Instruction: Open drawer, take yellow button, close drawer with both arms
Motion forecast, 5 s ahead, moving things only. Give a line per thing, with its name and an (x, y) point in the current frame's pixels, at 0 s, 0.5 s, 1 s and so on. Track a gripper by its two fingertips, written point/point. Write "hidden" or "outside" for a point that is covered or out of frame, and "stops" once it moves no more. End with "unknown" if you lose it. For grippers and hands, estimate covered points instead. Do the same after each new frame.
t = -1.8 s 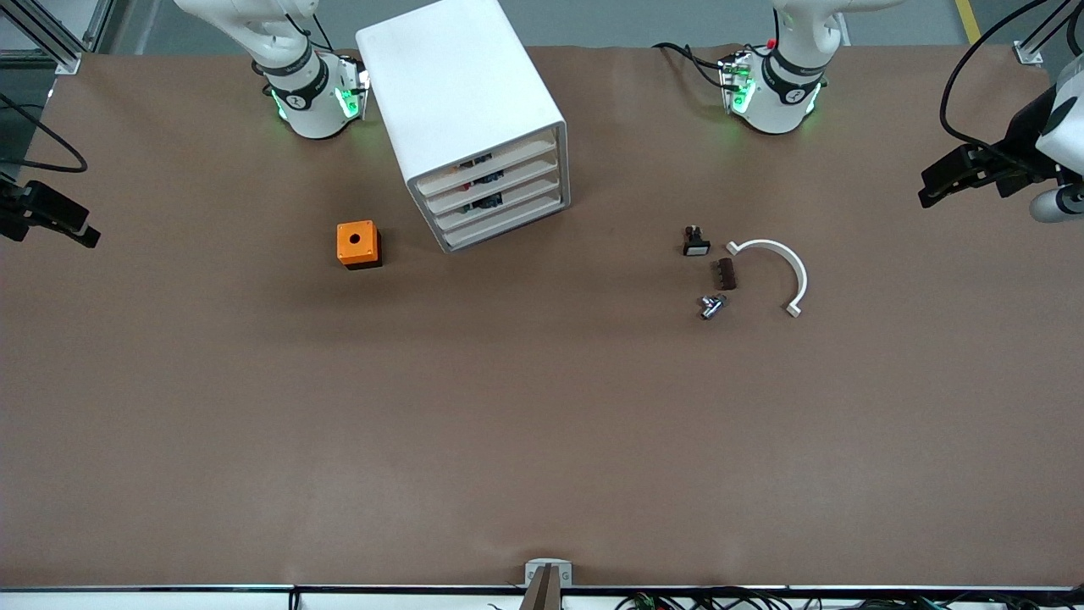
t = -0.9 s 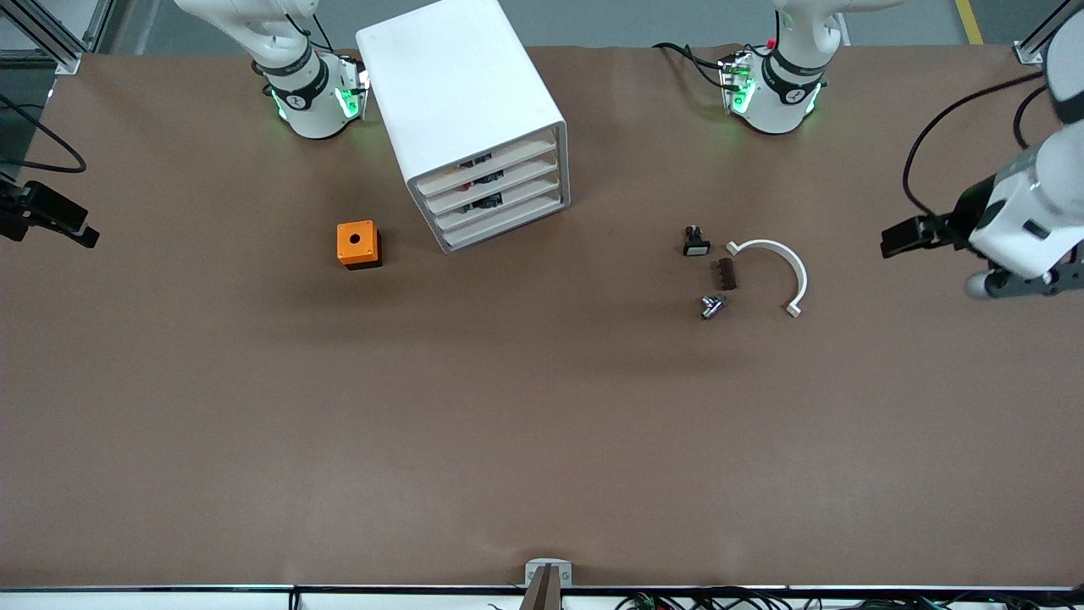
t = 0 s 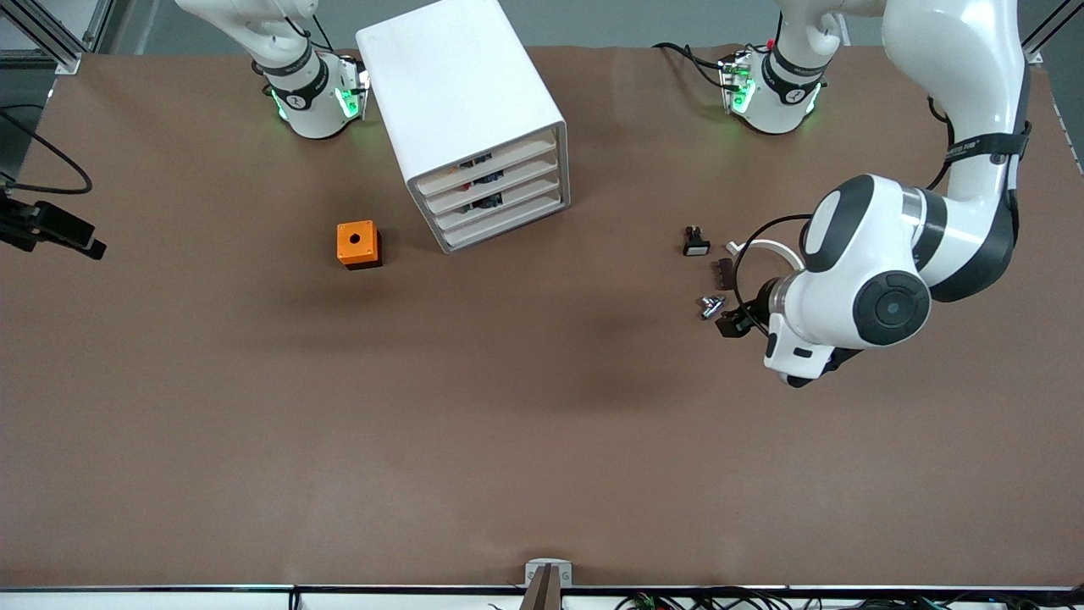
white top drawer: (461, 98) (461, 98) (461, 98) (461, 98) (461, 98) (461, 98) (468, 114) (479, 138) (490, 163) (501, 188) (501, 188)
yellow push button with dark body: (471, 159) (471, 159) (471, 159) (471, 159) (471, 159) (471, 159) (473, 167) (480, 184) (493, 209) (506, 234) (504, 236)
robot's left gripper: (727, 317)/(773, 289) (674, 309)/(709, 271) (624, 286)/(641, 240) (573, 232)/(568, 189) (539, 188)/(534, 158) (524, 166)/(518, 144) (517, 153)/(515, 148) (544, 206)/(543, 201) (562, 244)/(561, 225) (613, 296)/(614, 252) (676, 325)/(685, 275)
robot's right gripper: (36, 245)/(99, 252) (99, 278)/(155, 294) (165, 284)/(212, 313) (215, 271)/(252, 308) (271, 259)/(303, 302) (300, 255)/(330, 301) (318, 253)/(347, 300) (334, 252)/(362, 299) (394, 239)/(423, 286) (451, 221)/(482, 265) (485, 210)/(514, 250)

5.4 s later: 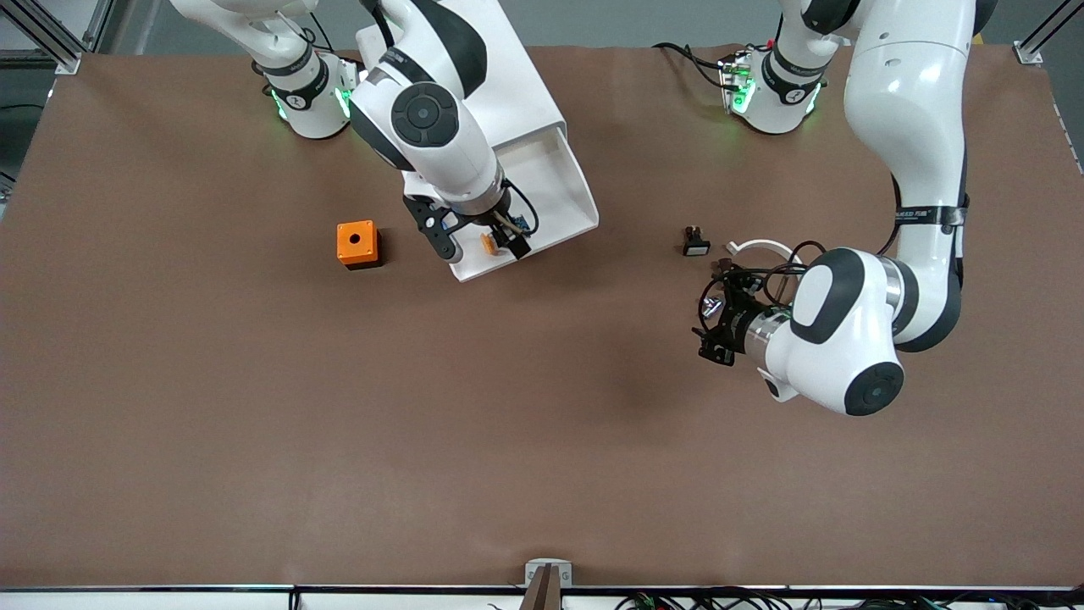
white top drawer: (501, 188) (501, 188) (501, 188) (501, 188) (501, 188) (501, 188) (501, 188) (501, 188) (494, 173) (475, 130) (464, 105)
yellow push button with dark body: (501, 237) (502, 237) (487, 242) (435, 264) (342, 301) (245, 339) (229, 371) (215, 403) (235, 406) (244, 405) (247, 405)
robot's left gripper: (696, 328)/(714, 279) (719, 335)/(746, 286) (724, 343)/(759, 300) (722, 338)/(760, 296) (678, 330)/(723, 300) (621, 329)/(668, 311) (582, 316)/(632, 306) (543, 296)/(591, 290) (520, 251)/(567, 241) (499, 215)/(546, 205) (490, 196)/(536, 187)
robot's right gripper: (490, 208)/(519, 247) (501, 214)/(520, 240) (502, 226)/(515, 243) (448, 242)/(464, 259) (351, 280)/(370, 295) (250, 319)/(272, 328) (205, 362)/(227, 364) (211, 390)/(231, 390) (231, 395)/(250, 395) (239, 395)/(257, 395) (232, 398)/(264, 398)

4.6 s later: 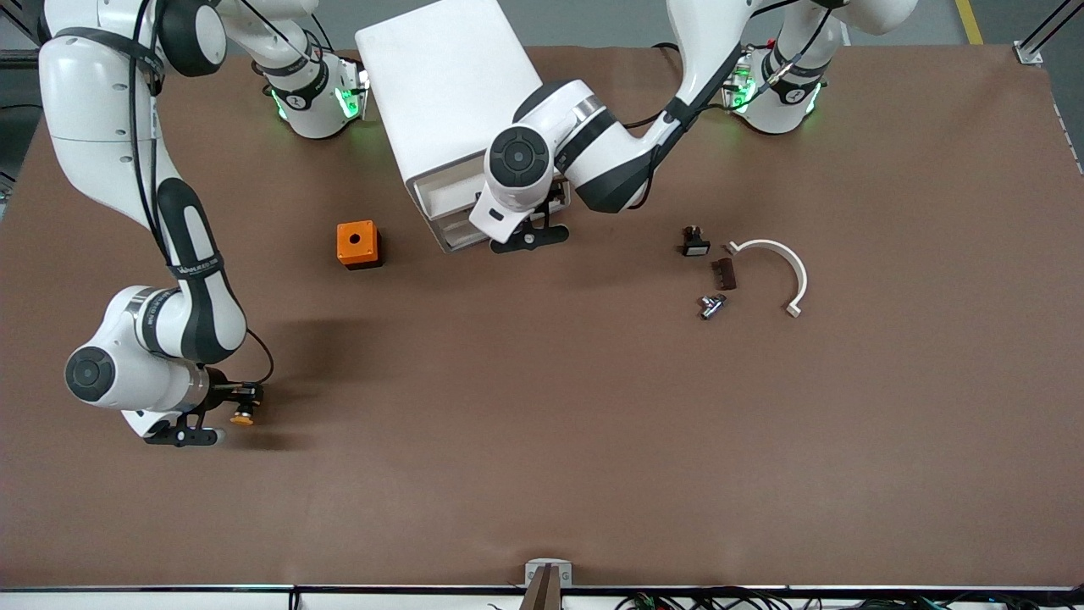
robot's left gripper: (495, 206)/(542, 198) (487, 191)/(533, 182) (484, 186)/(529, 176) (565, 291)/(611, 268) (729, 355)/(776, 322) (862, 322)/(921, 296) (919, 277)/(988, 260) (973, 231)/(1046, 221) (969, 230)/(1042, 221) (940, 226)/(1012, 220) (914, 192)/(986, 188)
robot's right gripper: (239, 395)/(258, 395) (223, 399)/(262, 400) (181, 400)/(229, 398) (124, 361)/(179, 360) (66, 278)/(130, 281) (35, 246)/(104, 249) (35, 239)/(103, 242) stops

